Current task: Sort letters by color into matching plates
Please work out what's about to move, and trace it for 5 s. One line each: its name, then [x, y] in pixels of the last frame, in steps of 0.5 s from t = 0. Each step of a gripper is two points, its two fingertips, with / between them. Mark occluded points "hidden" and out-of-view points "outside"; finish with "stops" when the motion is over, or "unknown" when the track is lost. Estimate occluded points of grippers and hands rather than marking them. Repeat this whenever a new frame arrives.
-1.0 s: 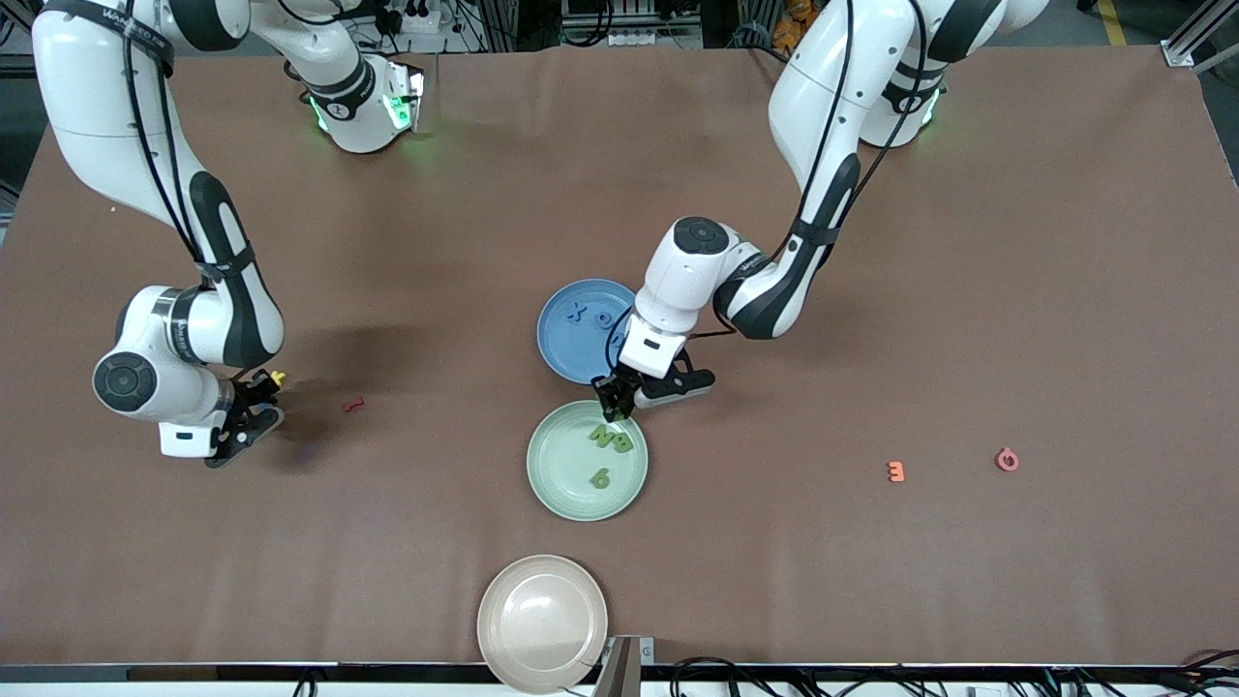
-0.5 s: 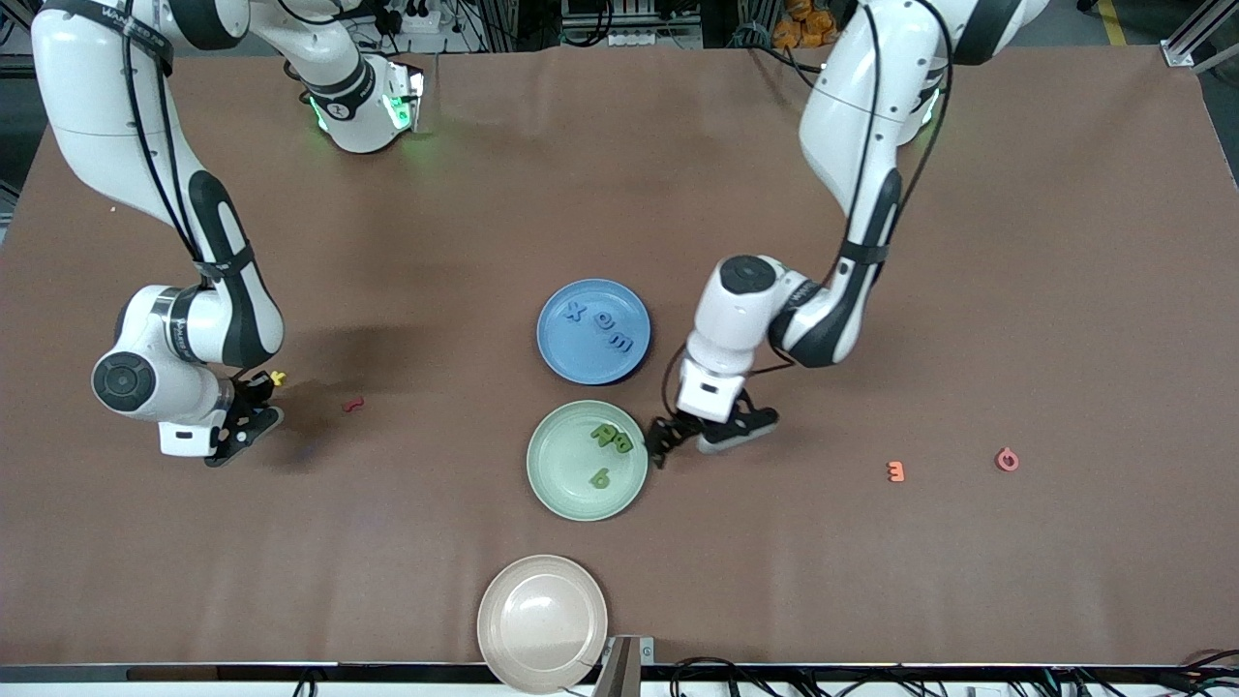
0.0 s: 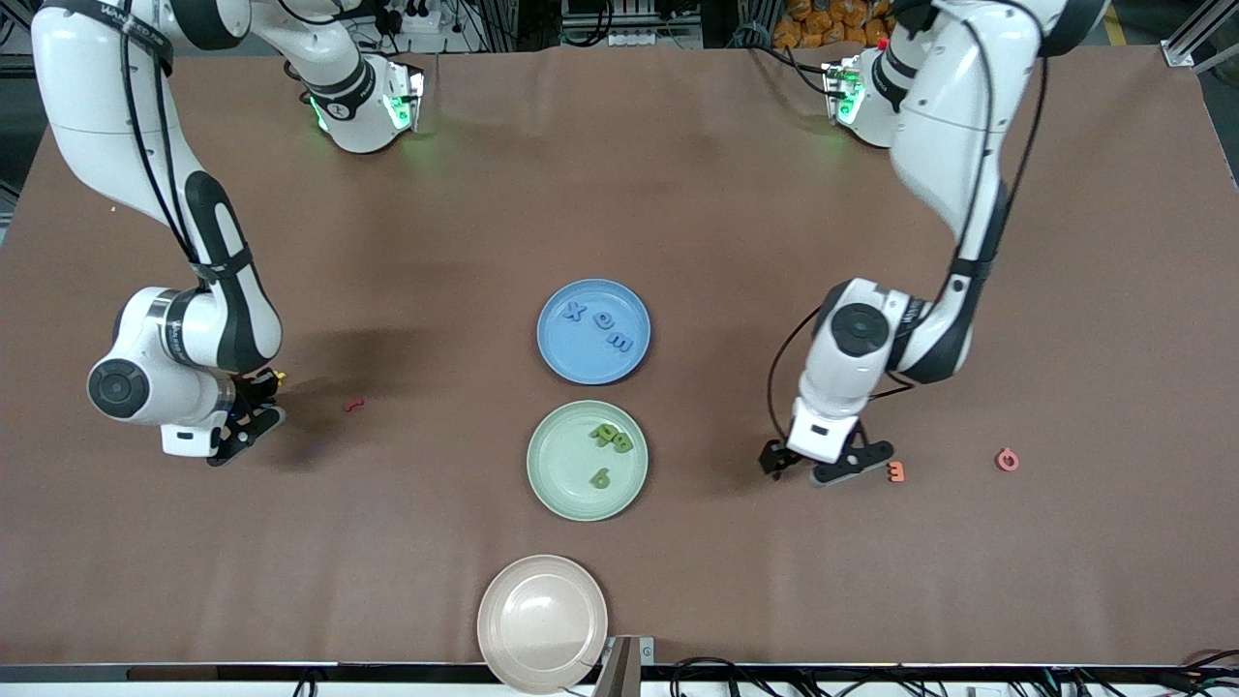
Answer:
robot's left gripper: [775, 476]/[821, 459] [827, 413]/[874, 399] [856, 374]/[907, 365] [939, 364]/[999, 356] [975, 353]/[1040, 345] [963, 342]/[1033, 342] [963, 341]/[1034, 344] [986, 307]/[1062, 311] [1012, 288]/[1092, 293] stops
robot's right gripper: [264, 403]/[268, 400] [325, 394]/[330, 391] [474, 357]/[480, 356] [573, 317]/[578, 317] [585, 311]/[598, 312] [559, 317]/[602, 321] [457, 293]/[520, 301] [281, 282]/[353, 291] [151, 281]/[229, 285] [76, 274]/[160, 271] [69, 278]/[152, 276]

